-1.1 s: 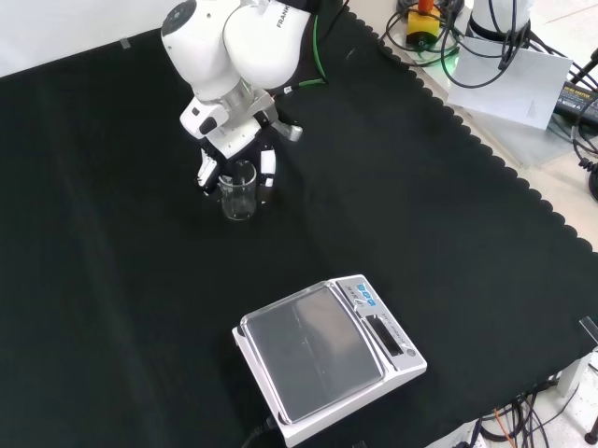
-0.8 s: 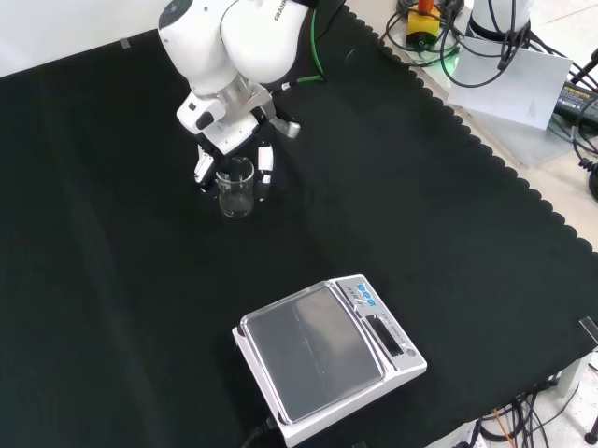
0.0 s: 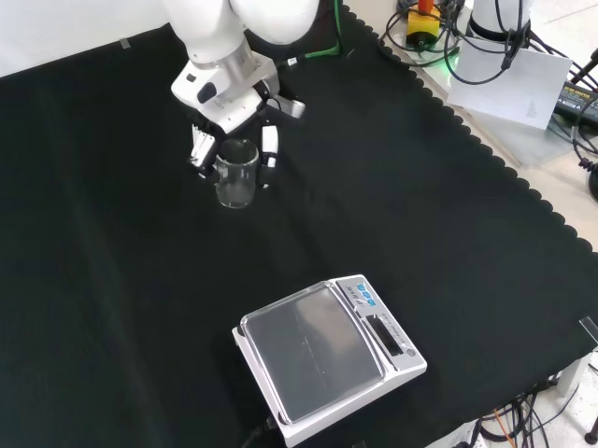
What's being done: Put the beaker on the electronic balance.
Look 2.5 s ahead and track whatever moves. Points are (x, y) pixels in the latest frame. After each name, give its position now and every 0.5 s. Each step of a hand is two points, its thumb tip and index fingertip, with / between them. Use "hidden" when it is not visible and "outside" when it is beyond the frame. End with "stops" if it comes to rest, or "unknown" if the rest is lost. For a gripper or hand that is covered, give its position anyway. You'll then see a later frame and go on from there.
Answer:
clear glass beaker: (236, 174) (271, 214) (309, 265) (335, 311) (321, 327) (314, 329)
white robot hand: (264, 183)/(213, 178) (302, 223)/(249, 222) (341, 269)/(288, 280) (366, 309)/(316, 331) (352, 323)/(298, 349) (345, 326)/(277, 364)

